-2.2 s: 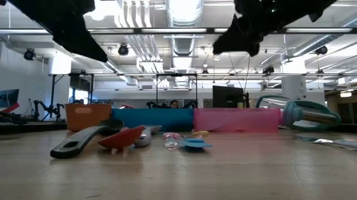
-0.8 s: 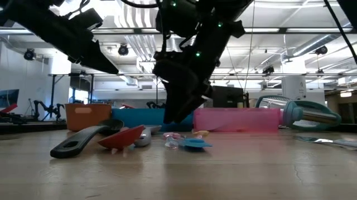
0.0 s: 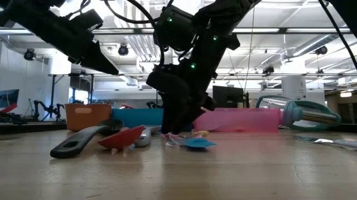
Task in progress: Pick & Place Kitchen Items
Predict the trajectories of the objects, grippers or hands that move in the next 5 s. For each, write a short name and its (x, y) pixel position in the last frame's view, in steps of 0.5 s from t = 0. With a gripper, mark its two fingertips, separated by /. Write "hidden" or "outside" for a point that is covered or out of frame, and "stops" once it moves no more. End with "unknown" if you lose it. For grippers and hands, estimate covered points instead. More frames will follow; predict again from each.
pink spatula with clear handle: (173, 139) (175, 139) (176, 139) (181, 138) (191, 136) (200, 132) (208, 126) (206, 125) (213, 129) (221, 131) (222, 133)
blue spatula with clear handle: (194, 142) (200, 142) (202, 142) (203, 141) (202, 141) (201, 142) (198, 141) (196, 142) (194, 141) stops
yellow spatula with clear handle: (200, 134) (200, 134) (200, 134) (200, 134) (200, 134) (200, 134) (200, 134) (201, 134) (205, 133) (215, 133) (216, 133)
robot's right gripper: (166, 145)/(175, 144) (170, 142)/(170, 142) (159, 123)/(163, 124) (163, 146)/(171, 143) (166, 154)/(172, 148) (166, 147)/(166, 147) (174, 123)/(174, 123) (175, 112)/(175, 112) (182, 128)/(183, 128) (183, 133)/(183, 133) (203, 130)/(202, 127)

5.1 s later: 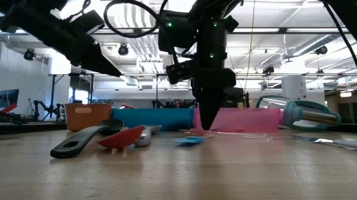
pink spatula with clear handle: (223, 134) (223, 134) (219, 129) (215, 120) (219, 83) (230, 85) (243, 97) (243, 107) (239, 122) (237, 126) (237, 129)
robot's right gripper: (205, 130)/(204, 127) (196, 135)/(196, 129) (196, 138)/(197, 135) (193, 121)/(193, 121) (205, 83)/(205, 83) (218, 72)/(218, 72) (235, 100)/(235, 100) (235, 108)/(235, 108) (231, 116)/(231, 116) (233, 116)/(229, 114) (229, 89)/(227, 87)

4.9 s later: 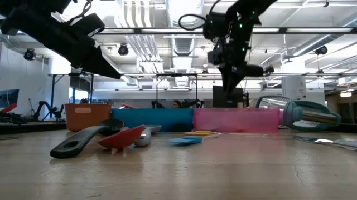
robot's left gripper: (118, 76)/(120, 76) (118, 76)/(120, 76) (118, 76)/(120, 76) (118, 76)/(120, 76) (120, 74)/(122, 75) (117, 78)/(119, 79) (116, 79)/(118, 80) (115, 80)/(118, 81) (113, 72)/(117, 71) (110, 86)/(96, 93) (94, 103)/(67, 113)
robot's right gripper: (227, 94)/(225, 92) (226, 67)/(225, 67) (218, 59)/(218, 59) (243, 57)/(243, 58) (196, 54)/(197, 55) (160, 63)/(161, 66) (147, 101)/(154, 105) (143, 107)/(144, 106) (146, 105)/(143, 102) (184, 95)/(183, 94) (189, 76)/(189, 75)

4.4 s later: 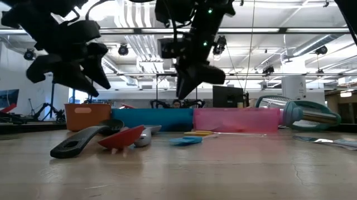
black slotted spoon: (88, 135) (88, 135) (88, 135) (86, 135) (85, 135) (85, 128) (95, 89) (120, 51) (151, 53) (155, 56) (155, 56)
robot's left gripper: (109, 87)/(97, 94) (95, 97)/(68, 107) (106, 113)/(78, 125) (109, 127)/(79, 137) (98, 136)/(70, 143) (92, 136)/(79, 139) (104, 90)/(92, 93) (143, 37)/(141, 41) (167, 22)/(170, 23) (166, 29)/(170, 29) (166, 28)/(170, 29)
robot's right gripper: (179, 99)/(178, 97) (189, 79)/(188, 78) (191, 73)/(190, 72) (191, 73)/(190, 72) (191, 73)/(190, 72) (191, 73)/(190, 72) (193, 73)/(193, 72) (223, 63)/(223, 63) (213, 40)/(213, 40) (198, 10)/(200, 13) outside/(182, 1)

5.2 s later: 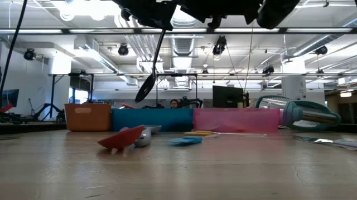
black slotted spoon: (156, 56) (154, 57) (153, 57) (176, 55) (198, 54) (218, 58) (218, 70) (216, 70) (215, 70) (213, 69) (218, 67)
robot's left gripper: (166, 28)/(170, 29) (165, 29)/(169, 30) (165, 30)/(168, 31) (156, 26)/(162, 34) (162, 21)/(157, 33) (166, 19)/(157, 38) (179, 26)/(166, 44) (185, 27)/(173, 43) (192, 24)/(180, 40) (197, 27)/(185, 43) (194, 34)/(191, 36)
robot's right gripper: (173, 0)/(180, 7) (170, 3)/(175, 7) (169, 7)/(170, 8) (179, 6)/(179, 6) outside outside (169, 8)/(169, 8) (168, 8)/(168, 9) (166, 4)/(166, 5) stops

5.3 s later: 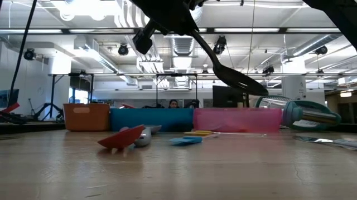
black slotted spoon: (221, 66) (226, 56) (184, 48) (161, 39) (158, 72) (158, 94) (156, 104) (155, 106) hidden hidden hidden
robot's left gripper: (194, 31)/(192, 34) (192, 29)/(191, 30) (156, 32)/(155, 33) (135, 32)/(134, 33) (137, 60)/(136, 61) (143, 81)/(143, 82) (145, 92)/(144, 93) (146, 93)/(142, 96) (141, 91)/(133, 95) (141, 91)/(135, 95) (136, 66)/(132, 67)
robot's right gripper: (163, 4)/(163, 5) outside/(165, 9) (198, 13)/(197, 21) (207, 20)/(206, 27) (219, 37)/(218, 41) (215, 35)/(214, 39) (215, 36)/(215, 40) (213, 35)/(212, 39) stops

